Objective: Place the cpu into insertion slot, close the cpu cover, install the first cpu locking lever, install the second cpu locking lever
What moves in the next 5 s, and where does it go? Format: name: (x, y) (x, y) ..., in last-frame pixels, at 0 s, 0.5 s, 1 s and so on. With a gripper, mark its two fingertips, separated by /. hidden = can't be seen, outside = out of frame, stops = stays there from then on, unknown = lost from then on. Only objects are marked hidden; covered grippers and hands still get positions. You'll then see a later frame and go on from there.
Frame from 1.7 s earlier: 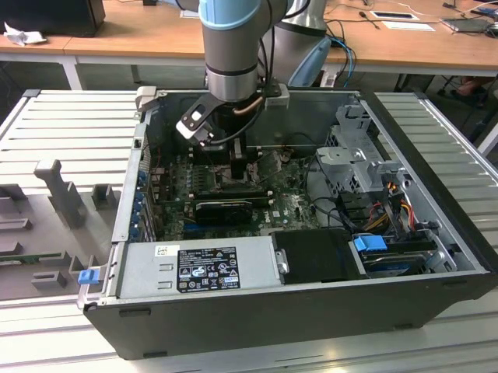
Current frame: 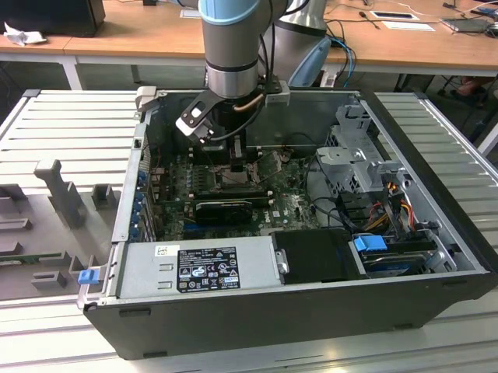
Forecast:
gripper: (237, 172)/(237, 171) (237, 171)/(237, 171) (244, 171)/(244, 171) (249, 170)/(249, 170) (249, 163)/(249, 163) (250, 159)/(250, 159) (253, 159)/(253, 159) (259, 159)/(259, 158) (266, 158)/(266, 158) (274, 158)/(274, 158) (282, 159)/(281, 159)

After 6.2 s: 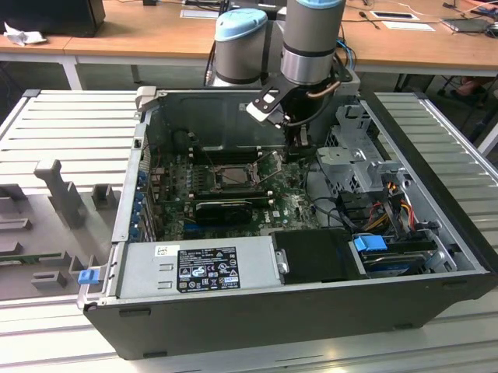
metal CPU locking lever: (265, 158) (263, 157) (262, 157) (260, 156) (259, 156) (257, 156) (256, 156) (254, 156) (252, 156) (250, 157) (247, 158)
gripper: (290, 162)/(290, 162) (285, 163)/(285, 162) (282, 162)/(282, 162) (279, 162)/(279, 162) (277, 162)/(277, 162) (275, 162)/(275, 162) (272, 162)/(272, 162) (268, 162)/(268, 162) (264, 162)/(264, 162) (259, 162)/(259, 162) (252, 163)/(252, 163)

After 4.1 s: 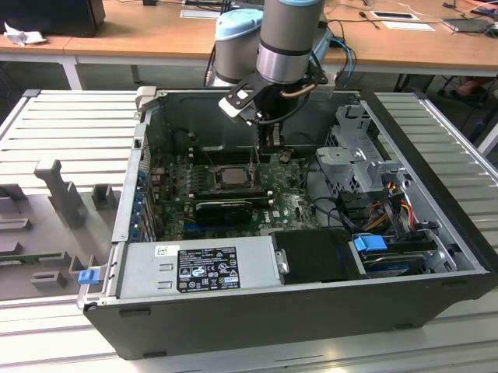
metal CPU locking lever: (252, 156) (249, 157) (246, 158) (244, 160) (241, 162) (239, 163) stops
gripper: (263, 162)/(263, 162) (257, 163)/(257, 162) (251, 164)/(251, 164) (249, 168)/(249, 168) (246, 169)/(246, 169) (246, 171)/(246, 170) (245, 171)/(245, 171) (240, 171)/(240, 171) (238, 171)/(238, 171) stops

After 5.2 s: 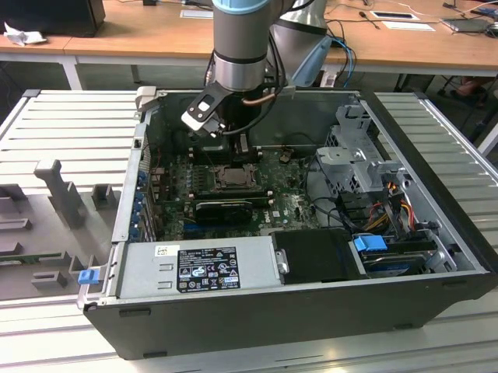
gripper: (236, 168)/(236, 167) (236, 166)/(236, 166) (237, 164)/(236, 163) (237, 161)/(237, 161) (237, 159)/(237, 158) stops

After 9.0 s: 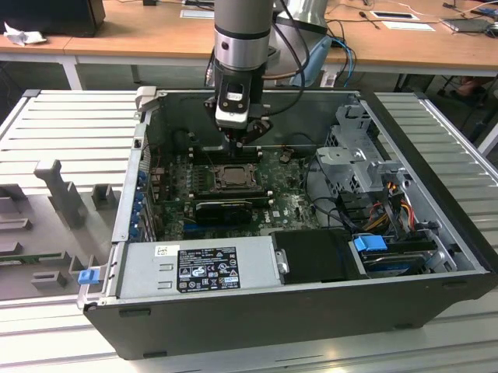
gripper: (235, 155)/(235, 155) (235, 155)/(235, 155) (235, 155)/(235, 155) (235, 155)/(234, 155) (234, 156)/(234, 156) (234, 156)/(234, 156) (234, 156)/(234, 156) (234, 156)/(234, 156) (234, 156)/(233, 156) (224, 157)/(223, 157) (219, 157)/(218, 157)

